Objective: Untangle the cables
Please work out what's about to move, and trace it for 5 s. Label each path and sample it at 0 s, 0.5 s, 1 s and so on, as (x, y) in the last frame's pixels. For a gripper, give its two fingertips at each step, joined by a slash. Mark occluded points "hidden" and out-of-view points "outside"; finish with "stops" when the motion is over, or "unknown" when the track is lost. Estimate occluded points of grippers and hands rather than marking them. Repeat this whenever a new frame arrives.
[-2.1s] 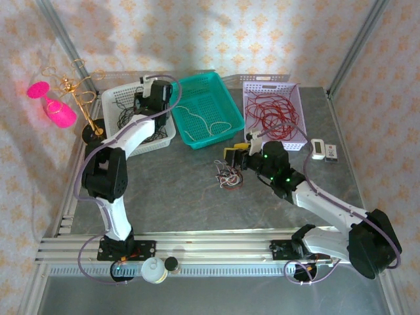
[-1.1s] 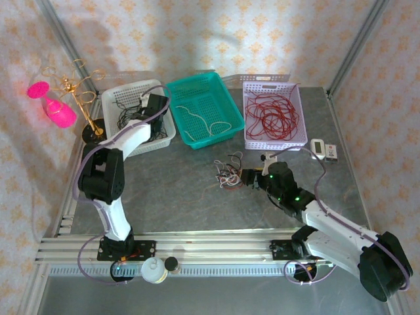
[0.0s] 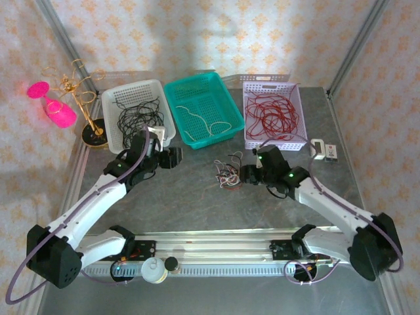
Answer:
black cable: (230, 169) (230, 169) (228, 169) (216, 163) (212, 159) (212, 155) (211, 152) (213, 154) (215, 157) (216, 157) (215, 153)
short white cable: (234, 163) (234, 163) (230, 171) (223, 170) (220, 169) stops
long white cable: (226, 175) (226, 175) (223, 173) (215, 171) (211, 173) (209, 174) (207, 175) (207, 177) (207, 179) (207, 180) (203, 176)
red cable: (231, 179) (231, 179) (230, 177) (218, 171) (213, 173) (212, 176) (211, 179) (211, 179) (211, 180) (211, 179) (207, 176)
robot's left gripper: (163, 150)/(178, 151) (173, 156)/(186, 159) (175, 155)/(188, 158) (191, 163)/(201, 169) (206, 161)/(214, 170) (212, 166)/(220, 175) (196, 177)/(206, 182) (189, 168)/(202, 174) (198, 148)/(211, 156) (205, 142)/(218, 151) (206, 136)/(206, 136)
robot's right gripper: (242, 173)/(254, 173) (232, 167)/(241, 164) (229, 154)/(230, 153) (220, 144)/(220, 144) (212, 140)/(212, 139) (207, 140)/(208, 140) (212, 131)/(212, 131) (219, 128)/(219, 128) (214, 139)/(214, 138) (214, 139)/(214, 139) (216, 140)/(218, 138)

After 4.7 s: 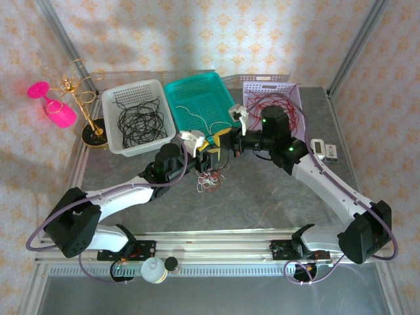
black cable: (216, 156) (215, 152) (214, 146) (214, 141) (208, 123) (193, 134) (204, 139) (213, 151) (214, 155) (215, 153) (209, 141)
short white cable: (219, 171) (217, 171) (224, 176) (231, 181) (244, 179) (245, 170) (246, 168) (247, 168) (247, 168) hidden hidden
long white cable: (207, 180) (200, 174) (200, 177) (199, 180) (216, 155) (174, 166) (200, 168) (203, 174) (203, 176) (203, 171) (204, 175)
red cable: (211, 179) (203, 175) (204, 176) (205, 177) (216, 156) (169, 174) (197, 174) (204, 177) stops
robot's left gripper: (208, 142)/(219, 149) (209, 135)/(209, 135) (210, 129)/(210, 129) (201, 112)/(201, 112) (184, 89)/(184, 89) (182, 82)/(182, 82) (189, 98)/(189, 98) (201, 114)/(201, 114) (204, 115)/(204, 115) (206, 114)/(206, 114) (201, 100)/(201, 100)
robot's right gripper: (214, 138)/(214, 138) (221, 142)/(226, 138) (221, 137)/(227, 136) (230, 155)/(235, 155) (241, 166)/(249, 166) (245, 171)/(257, 172) (229, 160)/(238, 153) (228, 146)/(234, 139) (204, 160)/(206, 152) (199, 143)/(202, 141) (202, 154)/(205, 154)

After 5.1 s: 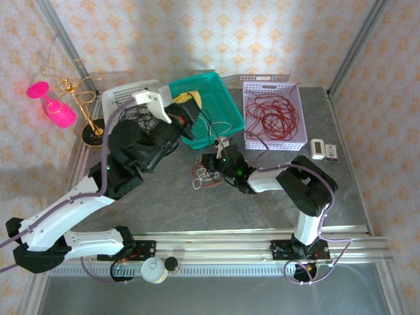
black cable: (207, 138) (205, 130) (200, 124) (190, 110) (170, 73) (172, 88) (164, 95) (151, 105) (143, 114) (139, 118) (139, 120)
robot's left gripper: (197, 93)/(197, 93) (190, 80)/(190, 80) (175, 71)/(175, 71) (161, 54)/(161, 54) (124, 12)/(124, 12) (139, 46)/(139, 46) (126, 78)/(126, 78) (111, 82)/(111, 82) (119, 96)/(119, 96) (113, 105)/(125, 102) (118, 106)/(136, 101)
robot's right gripper: (202, 156)/(205, 155) (206, 164)/(211, 163) (216, 151)/(223, 150) (224, 150)/(232, 146) (225, 155)/(232, 152) (228, 160)/(235, 157) (230, 162)/(237, 159) stops

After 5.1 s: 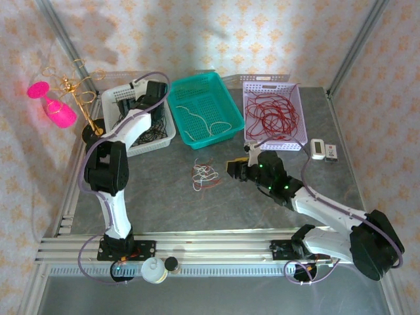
short white cable: hidden (247, 168) (247, 168) (247, 168) (243, 168) (238, 161) (233, 154) (228, 147) (226, 142) (226, 138) (227, 151)
robot's left gripper: (121, 104)/(141, 100) (122, 122)/(143, 115) (158, 156)/(174, 155) (169, 156)/(185, 155) (176, 157)/(190, 157) (205, 156)/(220, 162) (217, 145)/(226, 146) (216, 146)/(223, 145) (212, 145)/(212, 145) (208, 153)/(208, 153) (220, 165)/(220, 165)
robot's right gripper: (228, 163)/(236, 161) (233, 161)/(243, 160) (246, 168)/(257, 169) (249, 164)/(258, 167) (251, 166)/(252, 167) (250, 157)/(250, 157) (237, 145)/(238, 145) (235, 144)/(235, 144) (238, 141)/(238, 141) (247, 110)/(248, 111) (246, 101)/(248, 103)

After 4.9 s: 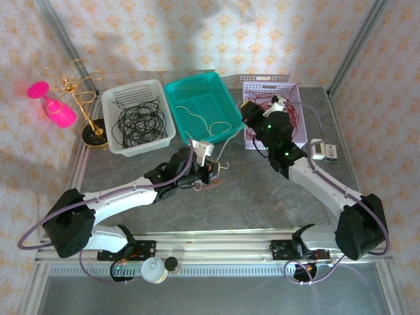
short white cable: (228, 147) (226, 165) (222, 152) (220, 152) (217, 152) (217, 151) (218, 150) (218, 146) (221, 143) (221, 141) (207, 157)
robot's left gripper: (219, 164)/(219, 164) (215, 161)/(215, 161) (209, 148)/(209, 148) (208, 149)/(208, 149) (208, 149)/(208, 149) (208, 149)/(208, 149) (204, 154)/(204, 154) (194, 167)/(194, 167) (194, 169)/(194, 169) (195, 167)/(195, 167) (195, 160)/(195, 160)
robot's right gripper: (245, 102)/(246, 103) (244, 104)/(251, 109) (237, 146)/(245, 148) (226, 155)/(233, 157) (219, 157)/(226, 159) (217, 150)/(223, 151) (225, 140)/(226, 141) (243, 117)/(243, 117) (251, 108)/(251, 108) (252, 106)/(252, 106) (257, 88)/(264, 94)

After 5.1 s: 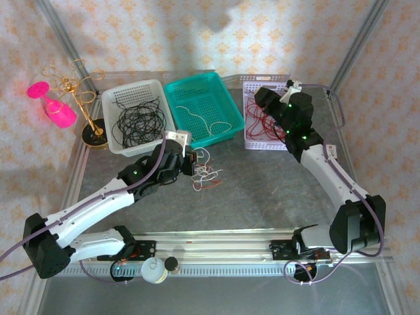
short white cable: (204, 161) (203, 114) (202, 115) (201, 117) (199, 119) (197, 121) stops
red cable: (205, 178) (203, 181) (203, 181) (203, 181) (203, 180) (203, 180) (203, 180) (208, 177) (212, 173) (213, 172) (213, 166)
robot's left gripper: (195, 154)/(195, 154) (194, 104)/(194, 104) (195, 60)/(195, 60) (196, 87)/(196, 87) (189, 118)/(197, 118) (178, 108)/(191, 107) (169, 146)/(181, 145) (168, 146)/(180, 145) (191, 151)/(203, 155) (208, 147)/(216, 152) (206, 136)/(206, 136)
robot's right gripper: (258, 90)/(266, 95) (258, 113)/(267, 115) (258, 129)/(266, 131) (252, 144)/(260, 147) (234, 164)/(242, 165) (221, 160)/(229, 158) (208, 159)/(216, 156) (214, 153)/(215, 153) (215, 139)/(216, 139) (213, 137)/(214, 136) (223, 132)/(232, 125)

